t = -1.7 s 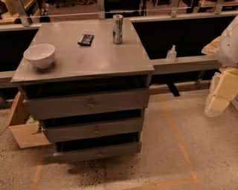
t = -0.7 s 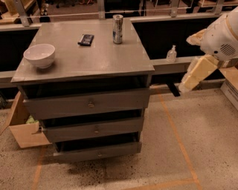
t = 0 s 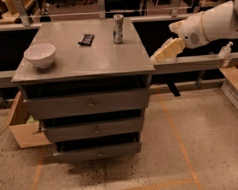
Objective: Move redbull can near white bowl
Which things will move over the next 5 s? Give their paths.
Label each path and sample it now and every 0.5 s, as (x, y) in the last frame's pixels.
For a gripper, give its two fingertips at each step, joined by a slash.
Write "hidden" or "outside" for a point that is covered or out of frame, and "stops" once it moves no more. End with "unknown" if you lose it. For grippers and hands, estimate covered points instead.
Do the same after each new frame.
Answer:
robot gripper: (152, 60)/(170, 26) (139, 45)/(163, 20) (127, 37)/(155, 17) (124, 37)/(152, 19) (121, 40)/(149, 25) (118, 41)/(147, 29) (115, 39)/(148, 27) (114, 35)/(146, 22) (110, 31)/(140, 17) (107, 28)/(135, 15) (105, 27)/(129, 17)

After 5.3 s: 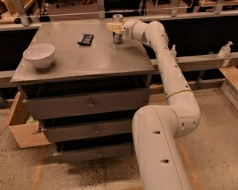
silver and blue redbull can: (118, 29) (118, 27) (117, 26) (114, 23) (112, 23) (103, 23) (95, 22) (88, 18) (83, 22) (79, 25) (73, 29)
robot gripper: (107, 26)/(122, 19) (110, 23)/(122, 18) (109, 22)/(120, 16) (106, 19)/(118, 13) (104, 18)/(116, 13) (94, 18)/(107, 13) (85, 16)/(99, 11) (78, 12)/(92, 7) (73, 16)/(87, 11) (69, 18)/(83, 14) (63, 23)/(77, 18)

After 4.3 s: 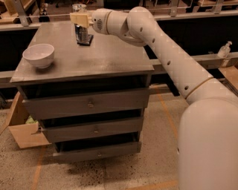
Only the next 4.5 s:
silver and blue redbull can: (81, 23) (75, 27) (70, 31) (65, 35) (62, 39) (60, 43) (60, 45) (60, 46) (62, 49) (61, 50)
robot gripper: (71, 17)/(85, 13) (65, 21)/(79, 17) (59, 26)/(73, 21) (54, 31)/(68, 25) (51, 35)/(66, 29) (49, 38)/(64, 32) (48, 40)/(63, 34) (48, 42)/(63, 35) (46, 47)/(66, 35) (45, 52)/(70, 30)

